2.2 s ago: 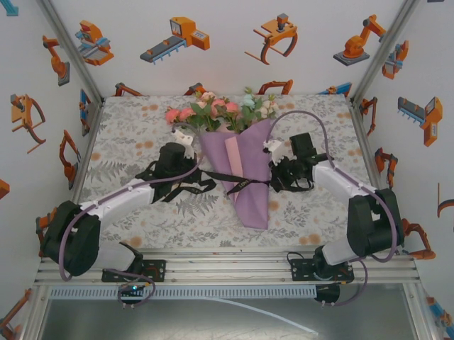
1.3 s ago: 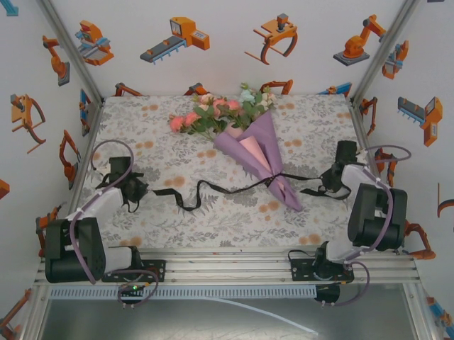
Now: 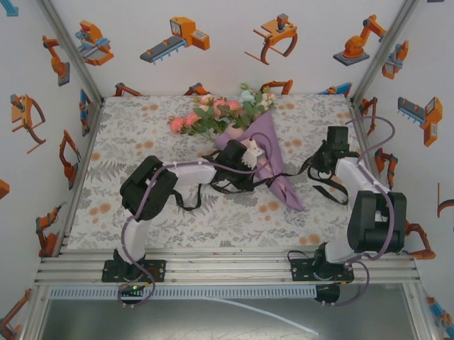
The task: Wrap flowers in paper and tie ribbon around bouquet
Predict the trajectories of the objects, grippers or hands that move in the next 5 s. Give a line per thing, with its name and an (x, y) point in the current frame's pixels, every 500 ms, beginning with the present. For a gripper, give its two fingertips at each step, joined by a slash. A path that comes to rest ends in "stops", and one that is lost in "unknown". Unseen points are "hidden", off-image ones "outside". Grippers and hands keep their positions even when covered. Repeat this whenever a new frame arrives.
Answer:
flower bouquet in purple paper: (242, 138) (233, 136) stops
black ribbon: (261, 185) (258, 184) (253, 184) (245, 184) (242, 185) (241, 184) (241, 183) (241, 182) (238, 181) (234, 179) (234, 178)
robot's left gripper: (257, 180)/(257, 180) (226, 172)/(226, 172) (205, 170)/(205, 170) (200, 148)/(212, 151) (173, 158)/(188, 165) (180, 170)/(195, 180) (196, 168)/(205, 178) (206, 173)/(207, 174) (209, 146)/(209, 146) (212, 147)/(215, 149) (188, 156)/(201, 162)
robot's right gripper: (319, 157)/(319, 157) (331, 168)/(331, 168) (332, 177)/(332, 177) (311, 158)/(327, 163) (264, 181)/(270, 169) (261, 177)/(261, 177) (256, 166)/(256, 166) (256, 166)/(256, 166) (256, 158)/(256, 158) (250, 143)/(250, 143) (249, 143)/(249, 143)

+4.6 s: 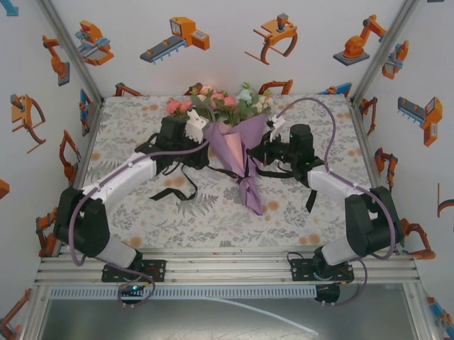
black ribbon: (234, 178) (234, 178) (234, 177) (241, 169) (243, 172) (243, 174) (239, 174) (234, 172) (231, 172) (228, 171) (227, 170)
robot's left gripper: (201, 146)/(210, 151) (189, 153)/(202, 158) (200, 154)/(200, 154) (210, 125)/(210, 125) (217, 141)/(217, 141) (229, 160)/(229, 160) (206, 154)/(206, 154) stops
robot's right gripper: (250, 142)/(250, 142) (248, 143)/(248, 143) (248, 144)/(248, 144) (251, 145)/(251, 145) (241, 133)/(241, 133) (230, 127)/(239, 129) (238, 161)/(248, 159) (236, 171)/(243, 162) (234, 170)/(237, 164) (233, 164)/(233, 164) (222, 140)/(222, 140)

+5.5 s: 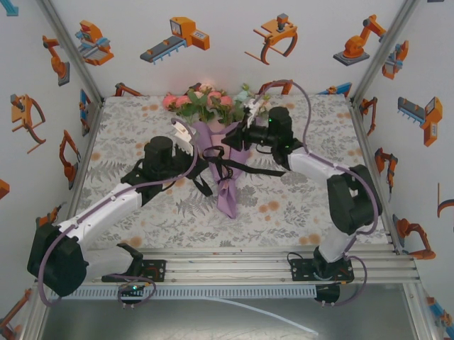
robot's left gripper: (207, 153)/(207, 153) (214, 149)/(214, 149) (206, 139)/(214, 143) (196, 132)/(207, 136) (206, 138)/(210, 140) (193, 122)/(193, 122) (221, 167)/(224, 166) (224, 159)/(237, 158) (217, 154)/(230, 155) (217, 141)/(228, 140) (226, 144)/(226, 144)
robot's right gripper: (222, 131)/(226, 126) (222, 150)/(225, 139) (221, 145)/(221, 145) (226, 144)/(226, 144) (226, 145)/(226, 145) (225, 141)/(225, 141) (233, 139)/(233, 139) (233, 142)/(233, 142) (233, 148)/(233, 148) (230, 150)/(230, 150) (228, 149)/(230, 147)

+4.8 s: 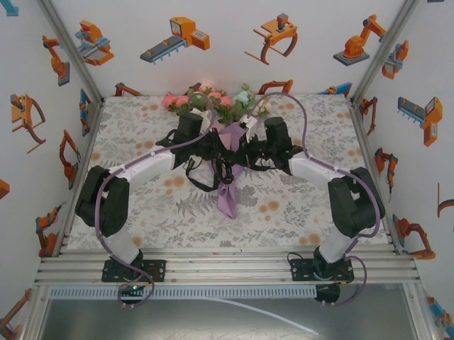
black ribbon: (223, 169) (222, 169) (221, 169) (220, 169) (219, 170) (219, 171) (218, 170) (217, 168) (216, 166) (213, 167) (213, 169)
robot's left gripper: (225, 144)/(228, 144) (222, 142)/(222, 142) (219, 141)/(219, 141) (217, 140)/(217, 140) (208, 143)/(208, 143) (202, 138)/(206, 137) (240, 134)/(250, 139) (243, 144)/(243, 144) (212, 128)/(212, 128) (190, 142)/(190, 142) (180, 152)/(184, 151)
robot's right gripper: (230, 149)/(230, 149) (231, 151)/(239, 145) (224, 168)/(233, 164) (229, 168)/(232, 167) (233, 159)/(233, 159) (229, 161)/(229, 161) (232, 166)/(232, 166) (232, 166)/(232, 166) (232, 162)/(232, 162) (224, 152)/(225, 152) (226, 160)/(233, 156)

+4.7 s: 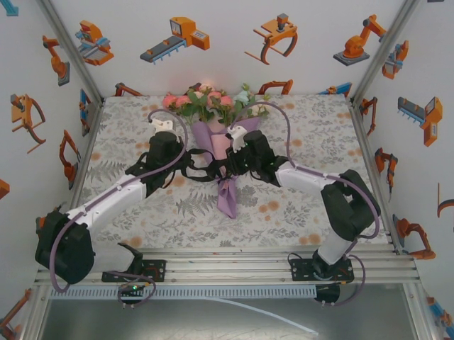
robot's left gripper: (185, 144)/(185, 144) (170, 154)/(179, 152) (208, 161)/(214, 158) (218, 162)/(222, 159) (218, 160)/(218, 160) (216, 159)/(216, 159) (217, 163)/(217, 163) (217, 162)/(217, 162) (218, 161)/(218, 161) (225, 160)/(225, 160) (229, 158)/(229, 158)
robot's right gripper: (224, 158)/(229, 154) (226, 160)/(233, 156) (226, 155)/(228, 155) (226, 154)/(228, 154) (227, 157)/(233, 155) (227, 158)/(227, 158) (223, 153)/(223, 153) (227, 157)/(234, 156) (223, 156)/(223, 156) (219, 158)/(225, 156) (234, 167)/(238, 165)

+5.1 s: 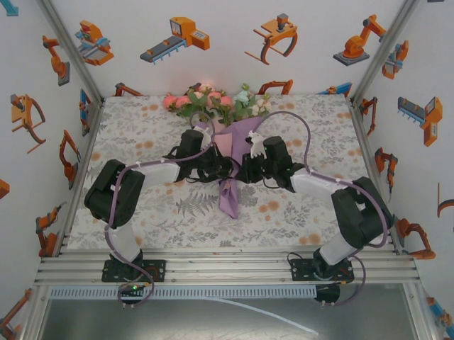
black ribbon: (219, 170) (219, 170) (219, 170) (219, 170) (216, 169) (215, 170) (214, 171) (214, 171) (215, 174) (217, 178) (218, 179)
robot's left gripper: (229, 158)/(229, 158) (229, 156)/(229, 156) (229, 156)/(229, 156) (229, 156)/(229, 156) (229, 154)/(229, 154) (212, 152)/(219, 149) (190, 159)/(198, 156) (199, 160)/(202, 160) (178, 155)/(178, 155) (163, 164)/(163, 164) (153, 161)/(165, 156)
robot's right gripper: (235, 167)/(239, 165) (229, 161)/(235, 159) (236, 164)/(241, 163) (232, 160)/(238, 158) (230, 159)/(233, 158) (233, 158)/(233, 158) (233, 159)/(233, 159) (233, 158)/(233, 158) (251, 164)/(251, 164) (270, 172)/(270, 172) (270, 164)/(285, 166)

